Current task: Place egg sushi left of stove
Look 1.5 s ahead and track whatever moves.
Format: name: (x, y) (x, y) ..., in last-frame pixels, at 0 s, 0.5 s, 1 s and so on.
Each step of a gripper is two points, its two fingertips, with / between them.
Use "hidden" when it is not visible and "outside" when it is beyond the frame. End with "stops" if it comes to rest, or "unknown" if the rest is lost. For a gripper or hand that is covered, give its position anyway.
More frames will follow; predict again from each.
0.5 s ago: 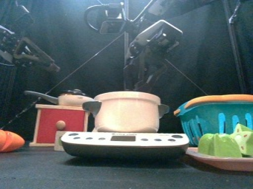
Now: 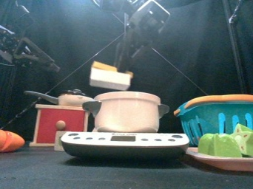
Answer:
egg sushi with yellow top and white base: (111, 77) (61, 72) (45, 89) (38, 140)
right gripper: (122, 73)/(118, 75) (74, 68)/(75, 73) (58, 78)/(62, 83) (50, 80)/(55, 88)

